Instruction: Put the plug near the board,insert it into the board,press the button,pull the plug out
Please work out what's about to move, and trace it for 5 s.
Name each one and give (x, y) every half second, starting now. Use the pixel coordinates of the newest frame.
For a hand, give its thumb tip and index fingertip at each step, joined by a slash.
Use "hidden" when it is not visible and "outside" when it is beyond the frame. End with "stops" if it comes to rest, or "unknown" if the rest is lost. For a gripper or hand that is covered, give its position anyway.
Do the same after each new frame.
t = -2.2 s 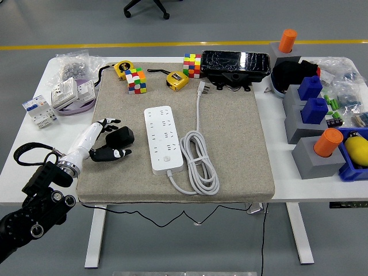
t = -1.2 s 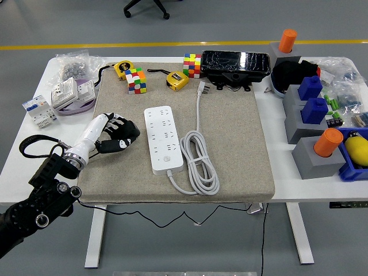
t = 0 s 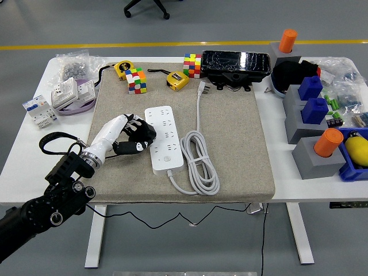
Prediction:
black power adapter plug: (142, 135) (143, 136) (143, 137) (142, 138) (142, 138) (142, 138) (142, 138) (147, 137) (151, 136) stops
white power strip: (163, 140) (164, 140) (165, 140) (165, 140) (165, 140) (165, 140) (165, 140) (169, 140) stops
black and white robot hand: (147, 144)/(144, 126) (148, 145)/(145, 126) (148, 146)/(147, 125) (147, 147)/(150, 123) (144, 146)/(143, 116) (141, 143)/(135, 109) (146, 149)/(137, 128) (158, 149)/(145, 128) (168, 147)/(154, 127) (178, 147)/(170, 127) (184, 144)/(177, 125)
human hand on the left: outside outside outside (2, 29)/(2, 39) (49, 28)/(48, 37) (107, 25)/(106, 35) (169, 85)/(168, 98) (171, 97)/(171, 111) (171, 101)/(173, 116) (171, 102)/(173, 117) (174, 105)/(173, 117)

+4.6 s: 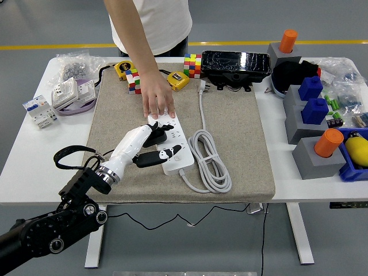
black and white robot hand: (181, 147)/(174, 127) (184, 144)/(177, 124) (195, 156)/(190, 138) (193, 175)/(192, 154) (180, 182)/(182, 158) (174, 182)/(176, 158) (173, 182)/(175, 158) (181, 169)/(181, 149) (188, 151)/(186, 136) (187, 156)/(185, 143) (178, 172)/(175, 160)
human hand on the left: (171, 102)/(173, 117) (174, 106)/(173, 117) (176, 109)/(158, 122) (176, 109)/(147, 125) (177, 108)/(147, 125) (177, 108)/(147, 125) (177, 108)/(147, 125) (176, 108)/(147, 125) (195, 19)/(193, 30) outside outside

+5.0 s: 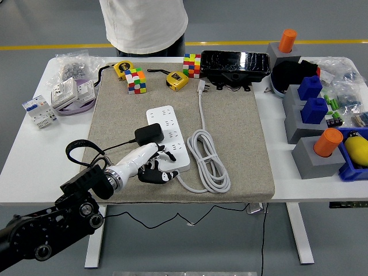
black power adapter plug: (149, 135) (149, 135) (149, 135) (149, 135) (149, 135) (149, 135) (149, 135) (150, 135) (140, 131) (130, 129) (125, 133)
black and white robot hand: (178, 172)/(175, 160) (178, 172)/(175, 159) (177, 176)/(175, 159) (177, 177)/(175, 160) (182, 133)/(176, 118) (178, 134)/(173, 119) (168, 141)/(163, 112) (158, 143)/(154, 122) (148, 139)/(144, 119) (140, 137)/(135, 116) (139, 134)/(132, 107)
human hand on the left: outside outside (175, 106)/(169, 116) (175, 106)/(170, 120) (175, 106)/(170, 120) (175, 106)/(170, 120) (175, 106)/(170, 120) (175, 106)/(170, 120) (169, 79)/(164, 88) (164, 56)/(160, 63) outside
human hand on the right: outside outside outside outside outside outside outside outside outside (183, 10)/(186, 13) (156, 42)/(161, 47)

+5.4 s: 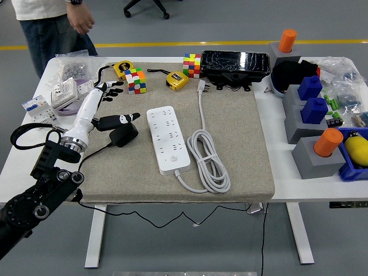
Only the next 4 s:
black and white robot hand: (140, 114)/(123, 83) (119, 98)/(108, 84) (108, 89)/(99, 80) (99, 82)/(90, 73) (96, 80)/(87, 71) stops

